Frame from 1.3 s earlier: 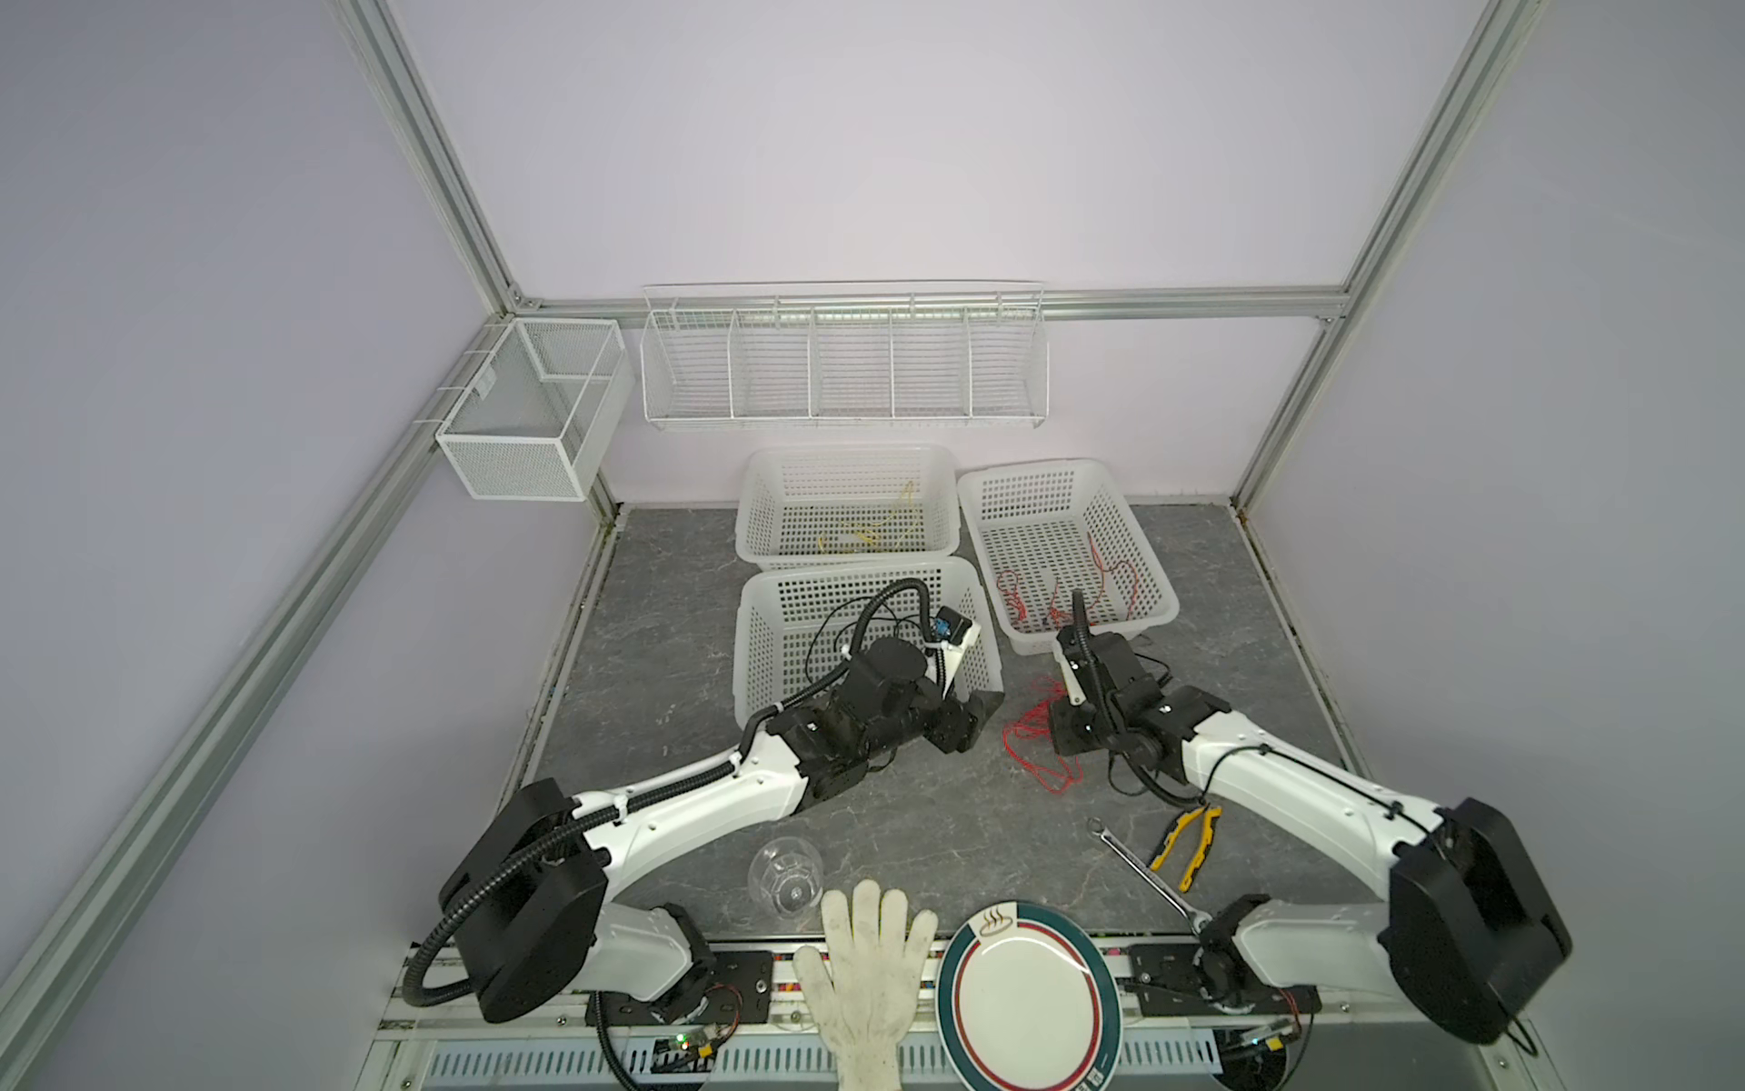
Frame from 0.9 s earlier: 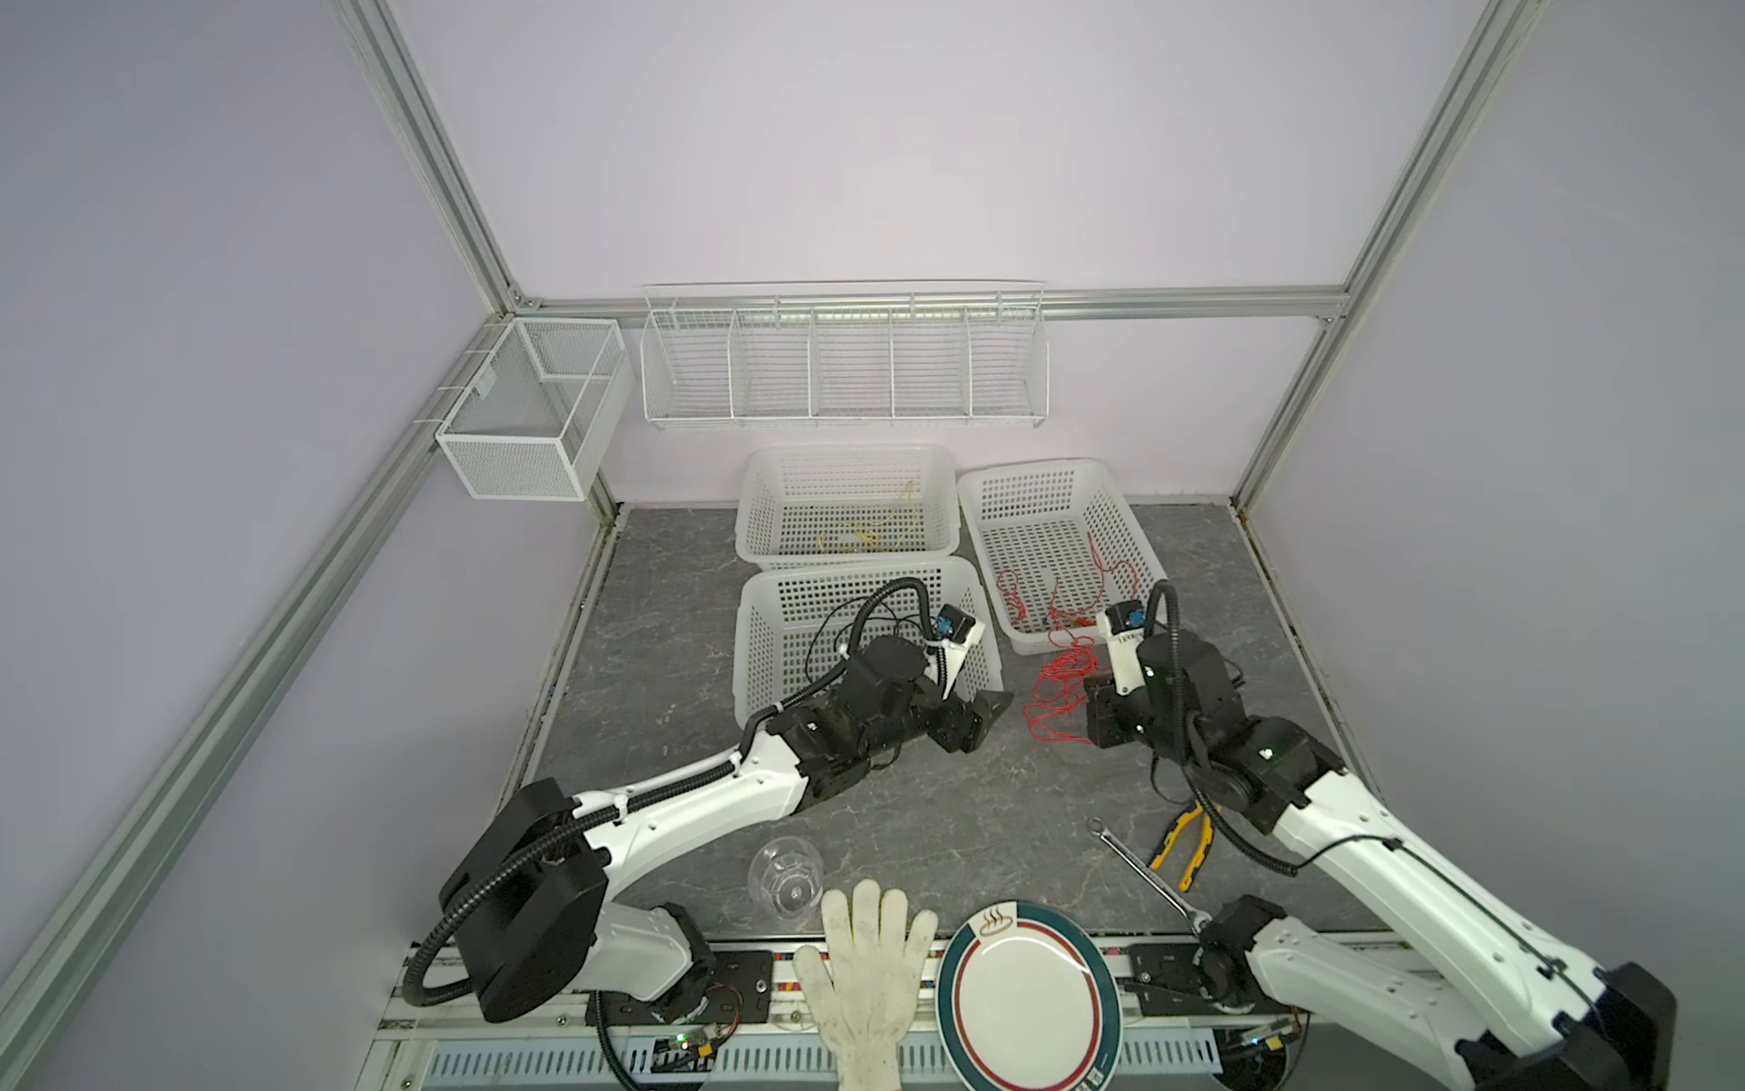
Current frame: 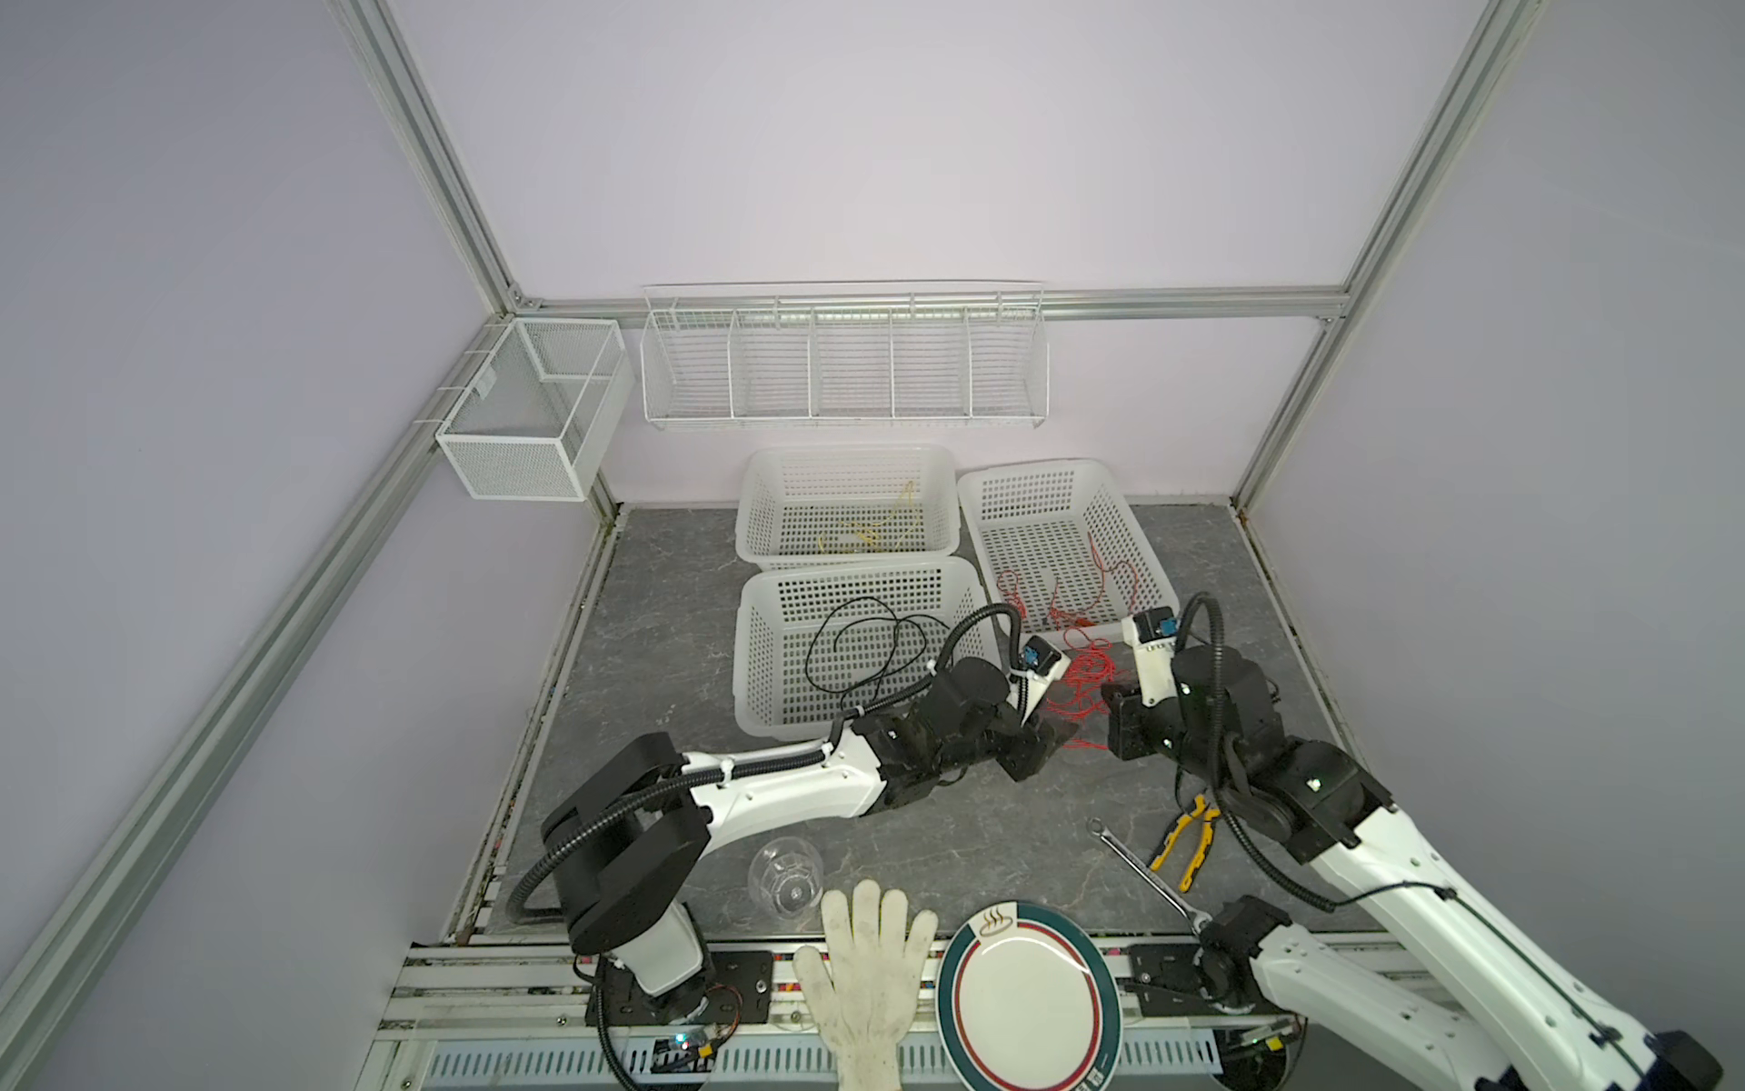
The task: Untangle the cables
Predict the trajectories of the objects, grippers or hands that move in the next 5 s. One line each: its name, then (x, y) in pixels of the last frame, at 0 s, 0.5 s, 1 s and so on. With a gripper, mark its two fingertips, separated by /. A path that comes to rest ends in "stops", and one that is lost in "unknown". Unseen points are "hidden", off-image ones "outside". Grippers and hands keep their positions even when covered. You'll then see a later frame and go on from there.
red cable: (1088, 682) (1103, 684) (1119, 686) (1134, 687) (1092, 686) (1068, 644) (1059, 610) stops
red cable: (1077, 698) (1043, 699) (1010, 700) (976, 701) (981, 704) (999, 715) (1007, 718) (1003, 715) (993, 689) (1004, 629) (1037, 583)
left gripper: (1074, 723)/(1058, 742) (1032, 724)/(1018, 741) (989, 725)/(978, 740) (946, 726)/(938, 739) (953, 729)/(944, 742) (965, 738)/(957, 751) (970, 739)/(961, 752) (968, 734)/(960, 747) (964, 710)/(956, 725) (984, 647)/(977, 662) (1022, 581)/(1016, 595)
right gripper: (1104, 690)/(1107, 704) (1116, 692)/(1118, 706) (1128, 694)/(1129, 707) (1140, 696)/(1140, 709) (1111, 688)/(1112, 702) (1094, 649)/(1097, 662) (1080, 615)/(1082, 629) (1063, 600)/(1063, 614) (1076, 588)/(1075, 616) (1094, 611)/(1094, 646) (1116, 643)/(1113, 682)

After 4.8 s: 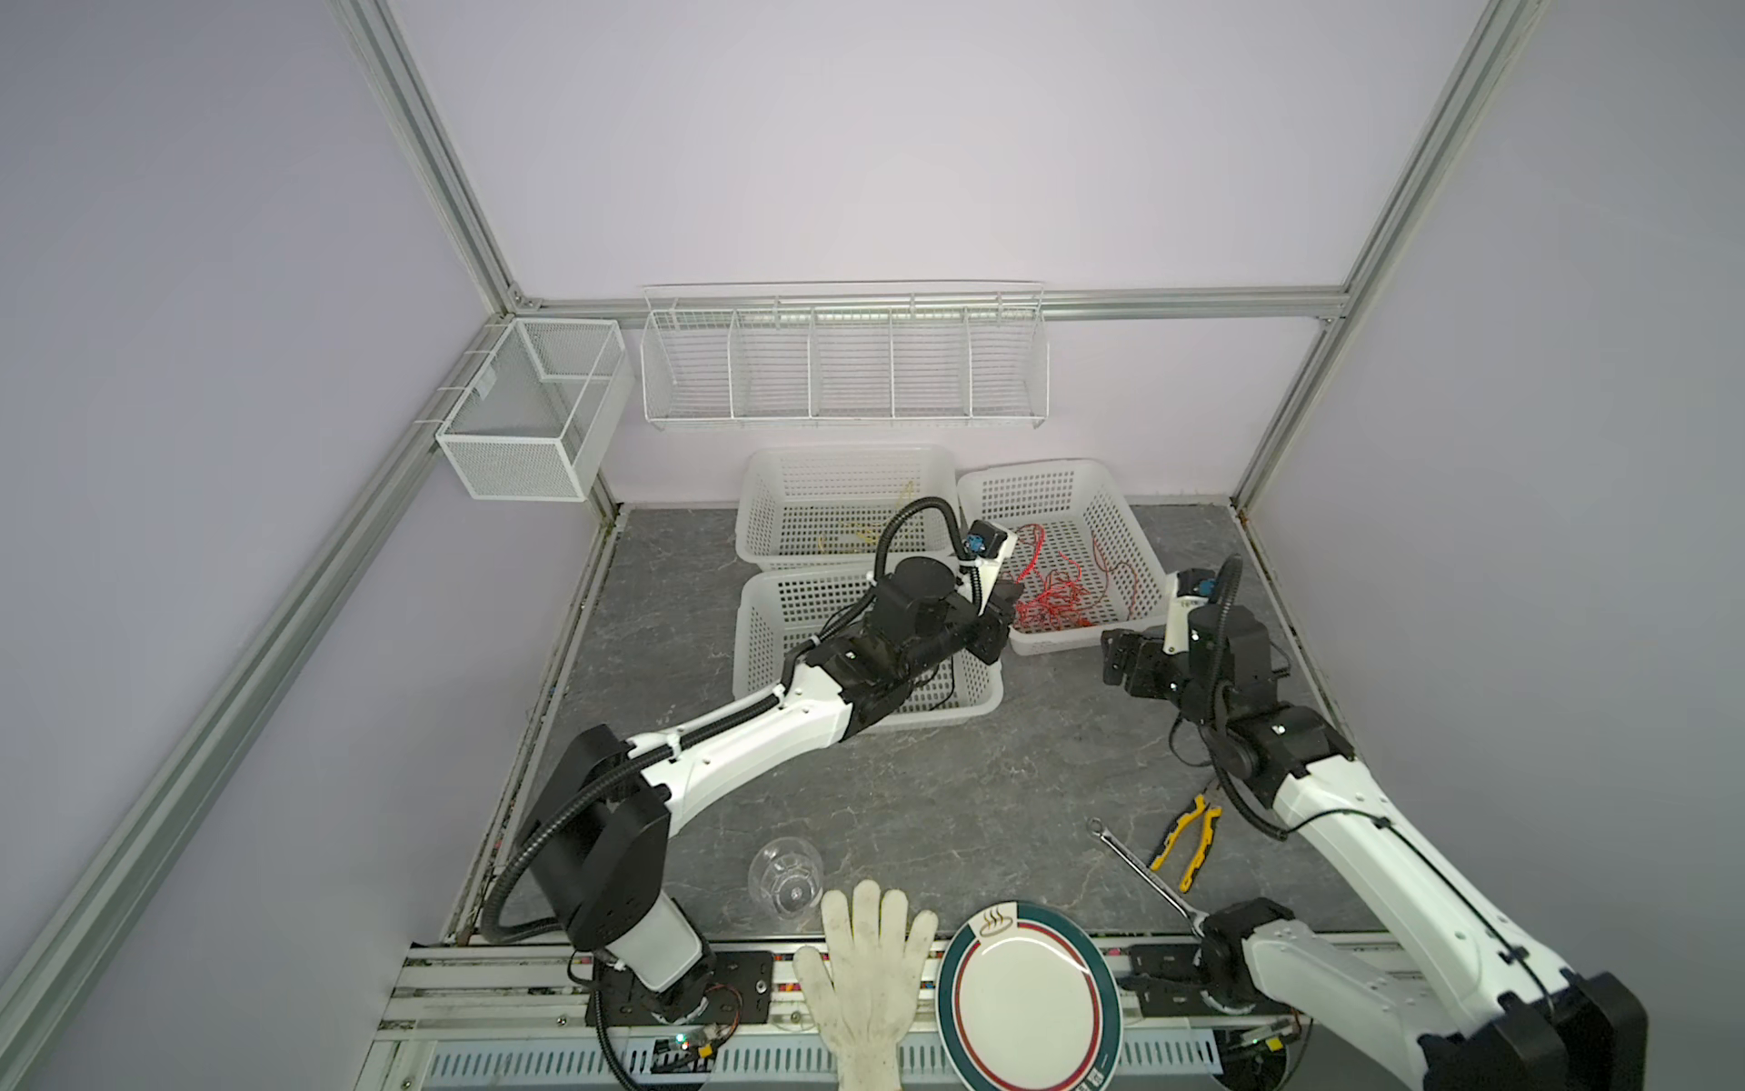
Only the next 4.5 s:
left gripper: (1017, 586)/(1012, 600) (1031, 573)/(1022, 586) (1050, 565)/(1036, 589) (1042, 600)/(1025, 625) (921, 624)/(913, 663) (808, 657)/(786, 677) (730, 674)/(697, 676) (700, 661)/(672, 669) (701, 647)/(673, 661) (706, 631)/(679, 647)
right gripper: (1104, 636)/(1104, 674) (1134, 655)/(1126, 696) (1137, 655)/(1129, 698) (1137, 663)/(1131, 704) (1139, 669)/(1134, 706) (1141, 671)/(1136, 703) stops

